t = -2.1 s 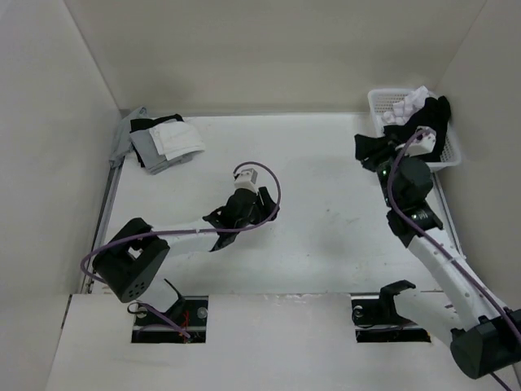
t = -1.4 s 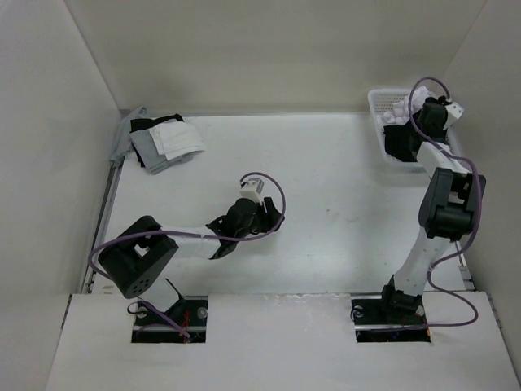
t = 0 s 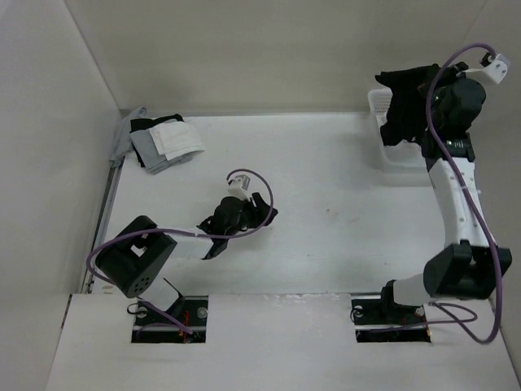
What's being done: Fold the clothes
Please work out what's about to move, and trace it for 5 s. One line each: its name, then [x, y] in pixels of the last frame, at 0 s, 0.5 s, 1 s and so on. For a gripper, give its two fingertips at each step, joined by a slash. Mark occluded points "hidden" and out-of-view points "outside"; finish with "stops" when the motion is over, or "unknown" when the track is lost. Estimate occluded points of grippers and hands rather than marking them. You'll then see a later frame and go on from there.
black tank top: [409, 103] [337, 158] [278, 211] [268, 218] [261, 223] [261, 223] [253, 217] [234, 212] [230, 217] stops
robot's left gripper: [267, 211]/[277, 210] [241, 192]/[250, 189] [211, 196]/[220, 192] [226, 219]/[231, 217] [242, 252]/[249, 249] [247, 250]/[252, 248] [249, 245]/[250, 244] [226, 197]/[227, 196] [221, 213]/[223, 211] [211, 224]/[216, 220] [209, 233]/[213, 230]
robot's right gripper: [434, 66]/[434, 66] [371, 81]/[371, 81] [286, 165]/[286, 165] [294, 199]/[294, 199] [299, 216]/[301, 216] [297, 216]/[298, 216] [294, 216]/[298, 217] [281, 210]/[290, 213] [273, 205]/[282, 207] [266, 207]/[275, 209] [266, 208]/[275, 210]

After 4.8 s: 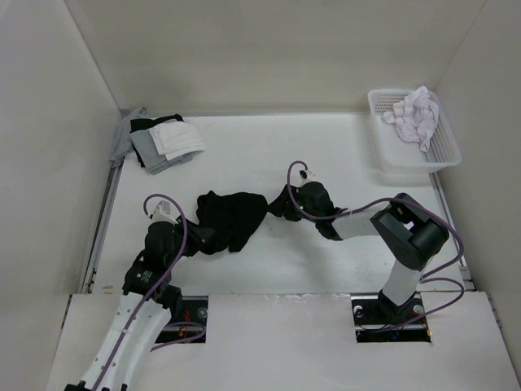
black tank top: [230, 218] [230, 218] [235, 213] [261, 228] [274, 213] [256, 204] [256, 204] [256, 204] [258, 204] [266, 206] [267, 214]
robot's left gripper: [209, 233]/[212, 230] [206, 227]/[207, 226] [203, 209]/[204, 208] [192, 179]/[193, 178] [197, 203]/[198, 202] [194, 206]/[195, 205] [195, 204]/[196, 203] [196, 205]/[197, 204] [196, 205]/[197, 204] [193, 197]/[194, 196] [186, 193]/[187, 191]
robot's right gripper: [266, 208]/[275, 210] [263, 209]/[272, 212] [260, 196]/[260, 196] [282, 215]/[282, 215] [277, 176]/[280, 177] [273, 215]/[274, 215] [282, 211]/[287, 212] [282, 213]/[285, 213] [283, 212]/[283, 212] [301, 207]/[301, 207] [310, 270]/[314, 270]

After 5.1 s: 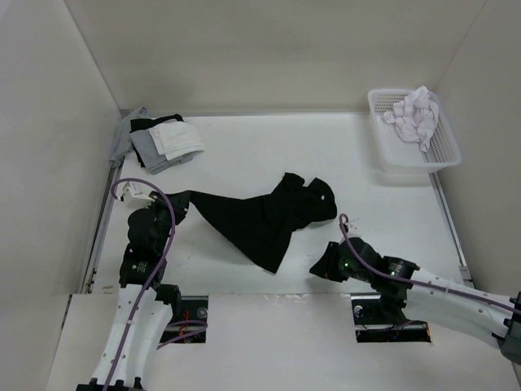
black tank top: [265, 216] [259, 217] [261, 217] [263, 218] [263, 218] [263, 218] [263, 218] [263, 218] [262, 218] [264, 223] [267, 227]
robot's left gripper: [186, 192]/[187, 191] [185, 193]/[186, 192] [190, 198]/[191, 197] [196, 202]/[197, 201] [198, 203]/[199, 202] [198, 203]/[199, 202] [198, 203]/[199, 202] [198, 203]/[199, 202] [194, 188]/[194, 187] [198, 209]/[199, 208] [200, 213]/[201, 212]
robot's right gripper: [310, 269]/[313, 270] [290, 263]/[298, 265] [247, 250]/[248, 250] [247, 260]/[256, 257] [251, 261]/[259, 259] [251, 261]/[256, 260] [254, 260]/[254, 260] [267, 253]/[267, 253] [287, 239]/[287, 239] [293, 273]/[297, 273] [289, 272]/[295, 272]

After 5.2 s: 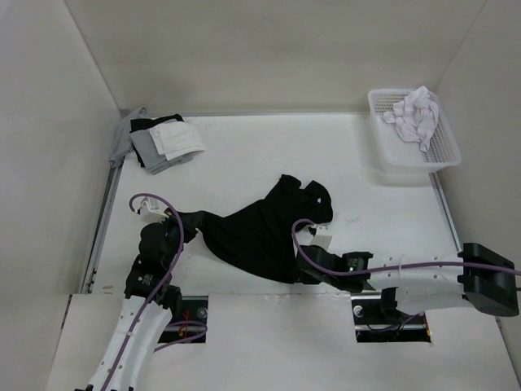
black tank top: [268, 229] [260, 199] [253, 170] [246, 162] [243, 166] [249, 121] [252, 153] [249, 215] [248, 201] [250, 179] [250, 180]
robot's left gripper: [200, 213]/[201, 212] [200, 213]/[201, 212] [156, 144]/[157, 143] [59, 111]/[60, 111] [160, 91]/[161, 89] [144, 55]/[145, 53] [177, 182]/[178, 181] [180, 222]/[181, 221] [182, 170]/[183, 168] [188, 147]/[193, 142] [177, 215]/[181, 208]
robot's right gripper: [290, 273]/[297, 273] [293, 278]/[293, 278] [336, 173]/[336, 173] [409, 80]/[409, 80] [328, 68]/[328, 68] [350, 37]/[350, 37] [328, 200]/[328, 200] [318, 271]/[318, 271] [312, 164]/[312, 164] [306, 143]/[313, 146] [309, 210]/[309, 210]

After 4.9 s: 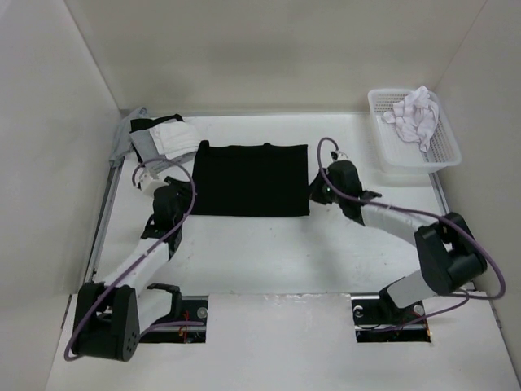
black tank top: [250, 180] [250, 180] [250, 180] [250, 180] [251, 182] [257, 199] [261, 198] [266, 195] [270, 195] [270, 204] [271, 210]
robot's left gripper: [188, 187]/[192, 182] [181, 218]/[186, 209] [184, 214]/[186, 209] [184, 213]/[185, 210] [185, 211]/[185, 209] [176, 188]/[176, 187] [162, 179]/[162, 179] [192, 180]/[193, 179] [200, 157]/[201, 156] [200, 196]/[200, 195] [197, 214]/[198, 213]
robot's right gripper: [304, 191]/[304, 191] [312, 218]/[317, 220] [305, 211]/[311, 215] [305, 212]/[306, 213] [308, 212]/[308, 212] [320, 208]/[320, 208] [347, 208]/[347, 208] [334, 178]/[334, 178] [332, 162]/[332, 162] [333, 204]/[333, 204] [335, 225]/[335, 225]

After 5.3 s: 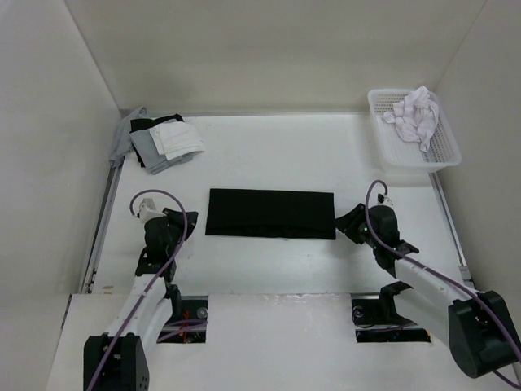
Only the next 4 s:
black tank top: [271, 213] [271, 213] [271, 213] [274, 213] [273, 213] [253, 212] [250, 212] stops
robot's left gripper: [194, 214]/[196, 212] [259, 206]/[261, 204] [281, 223]/[283, 222] [281, 237]/[283, 236] [232, 201]/[234, 200] [201, 201]/[202, 200] [210, 204]/[212, 202] [230, 218]/[232, 216] [218, 217]/[220, 215]
robot's right gripper: [333, 221]/[339, 225] [330, 219]/[333, 222] [330, 220]/[330, 220] [339, 211]/[339, 211] [313, 194]/[313, 194] [235, 190]/[235, 190] [242, 210]/[243, 210] [265, 223]/[265, 223] [264, 219]/[267, 219]

